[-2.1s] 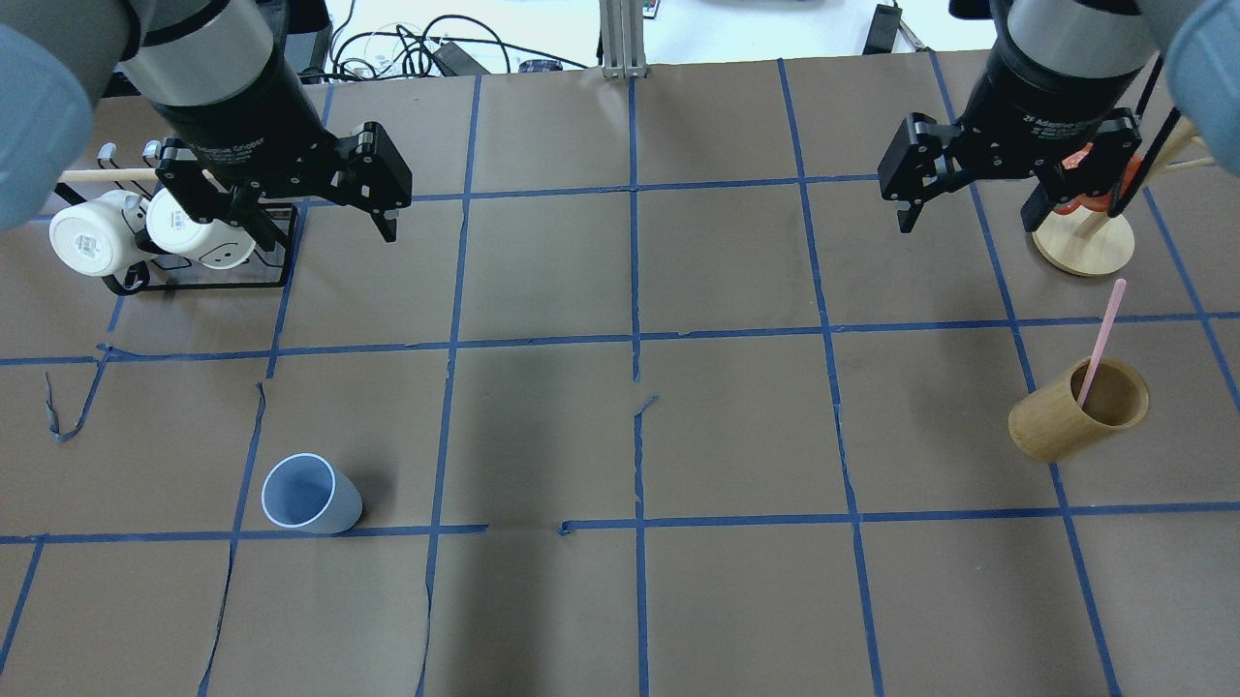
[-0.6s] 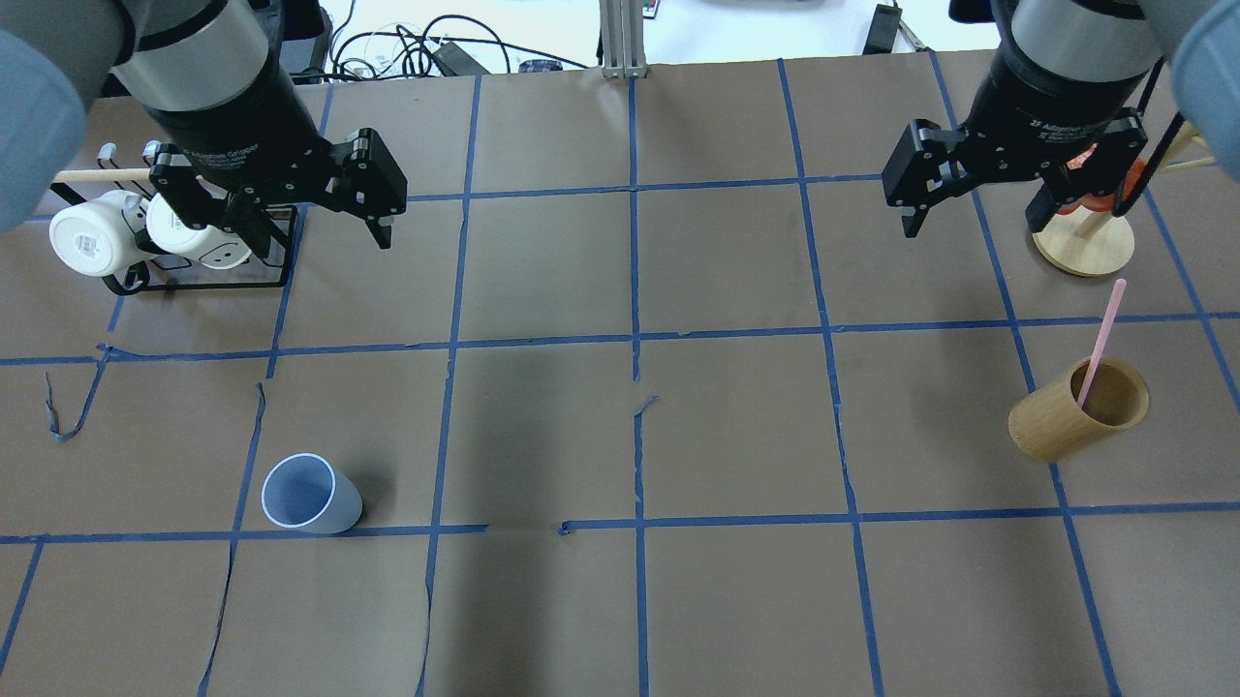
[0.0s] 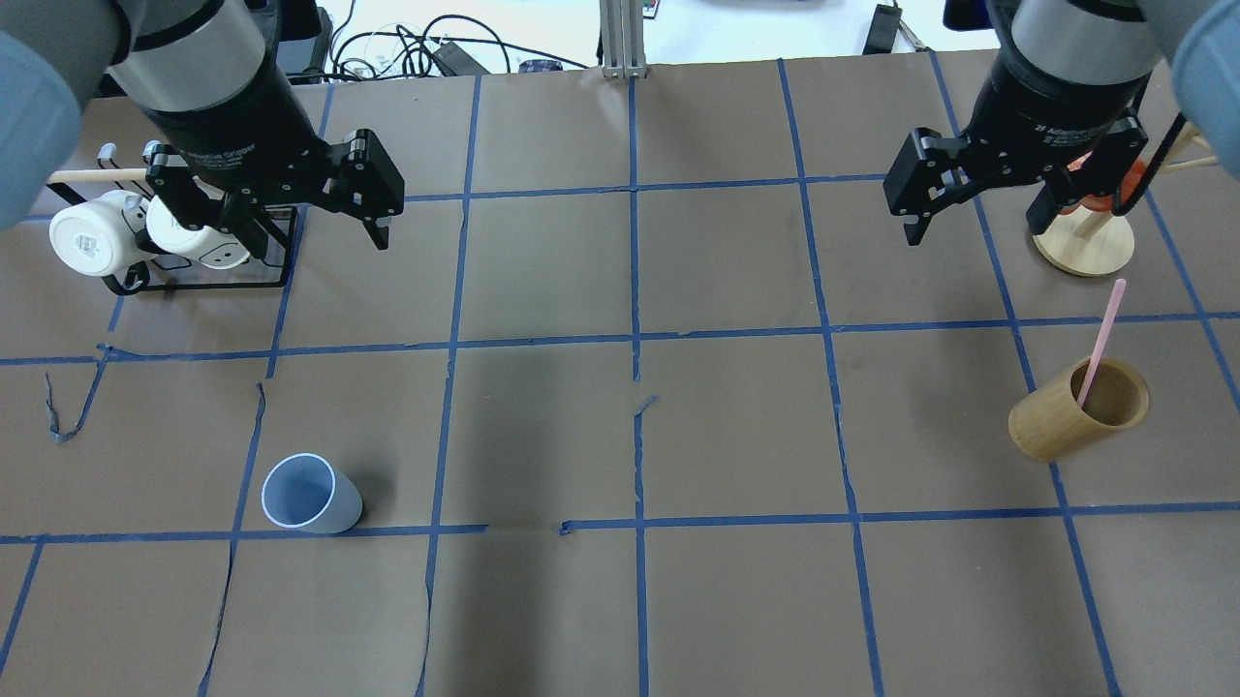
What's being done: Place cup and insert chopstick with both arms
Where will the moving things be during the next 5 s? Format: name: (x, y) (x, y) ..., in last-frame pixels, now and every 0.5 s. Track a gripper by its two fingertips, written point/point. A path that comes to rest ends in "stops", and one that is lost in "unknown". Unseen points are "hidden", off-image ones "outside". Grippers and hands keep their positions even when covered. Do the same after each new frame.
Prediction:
robot's left gripper: (268, 250)/(379, 240) (268, 251)/(379, 241) (267, 251)/(379, 242) (268, 255)/(379, 245) (268, 257)/(379, 248) (267, 257)/(379, 248) (265, 259)/(377, 250) (251, 283)/(358, 280) (260, 364)/(355, 363) (285, 443)/(372, 444) (289, 481)/(371, 479)
robot's right gripper: (915, 235)/(1028, 226) (913, 235)/(1026, 226) (910, 235)/(1022, 227) (899, 235)/(1010, 229) (920, 235)/(1027, 231) (1028, 263)/(1129, 255) (1092, 281)/(1185, 267) (1101, 298)/(1187, 284) (1094, 308)/(1161, 298) (1097, 309)/(1132, 304) (1095, 308)/(1122, 304)

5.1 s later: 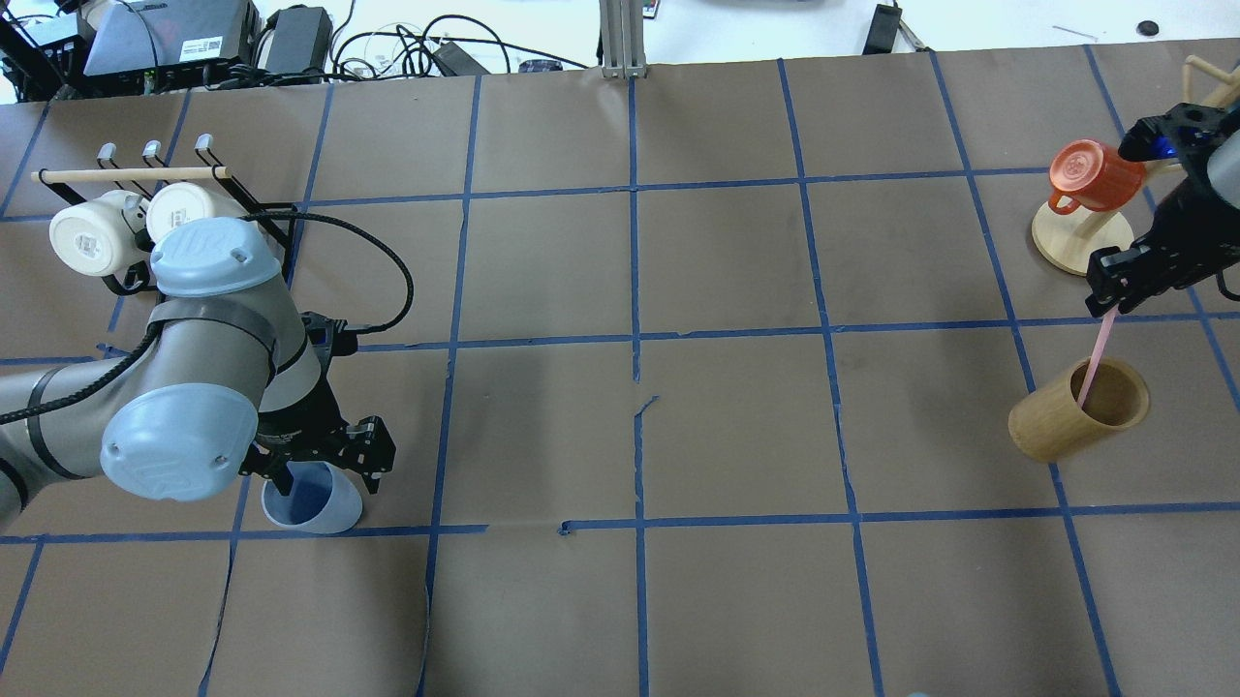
light blue cup: (310, 494) (310, 494) (315, 468) (321, 439) (401, 431) (484, 418) (563, 403) (635, 400) (649, 397) stops
pink chopstick: (1095, 356) (1095, 356) (1101, 357) (1108, 358) (1159, 312) (1135, 244) (1037, 196) (938, 171) (903, 184) (882, 179) (859, 175)
robot's left gripper: (291, 488)/(372, 485) (322, 508)/(359, 506) (335, 493)/(340, 493) (354, 441)/(359, 440) (432, 423)/(437, 421) (517, 403)/(521, 401) (596, 368)/(599, 365) (654, 373)/(656, 369) (660, 382)/(672, 361) (633, 343)/(681, 286) (532, 260)/(615, 220)
robot's right gripper: (1094, 307)/(1119, 303) (1095, 305)/(1117, 302) (1103, 302)/(1113, 301) (1123, 286)/(1131, 285) (1184, 225)/(1193, 224) (1197, 131)/(1207, 130) (1053, 85)/(1063, 84) (959, 80)/(968, 78) (928, 93)/(937, 92) (904, 97)/(913, 97) (879, 85)/(889, 85)

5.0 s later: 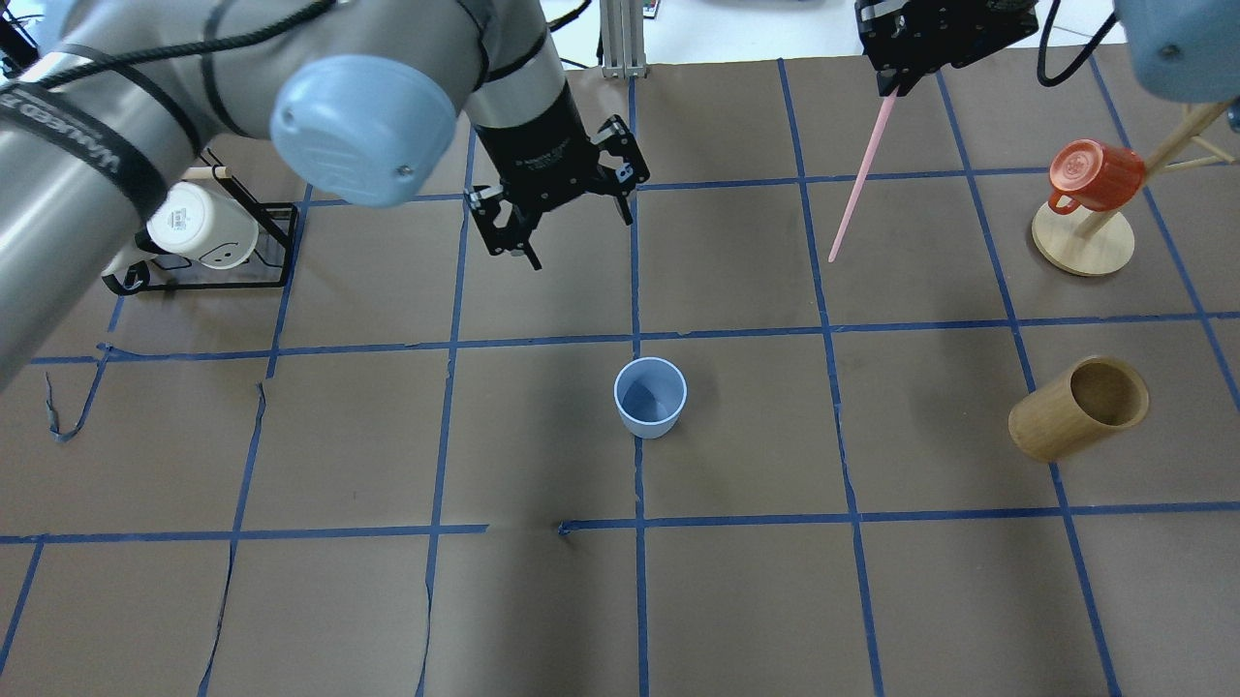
pink chopstick: (862, 174) (795, 188) (728, 202) (674, 221) (667, 255) (670, 277) (663, 282) (666, 317) (686, 359) stops
robot's left gripper: (539, 263)/(620, 221) (377, 246)/(477, 239) (284, 282)/(388, 283) (283, 257)/(386, 251) stops
robot's right gripper: (883, 86)/(893, 85) (774, 95)/(784, 95) (706, 121)/(717, 122) (672, 153)/(683, 154) (672, 186)/(683, 187) (674, 209)/(684, 210) (668, 215)/(678, 216) (662, 225)/(688, 227) (634, 203)/(737, 213) (749, 194)/(852, 200) (825, 231)/(928, 236)

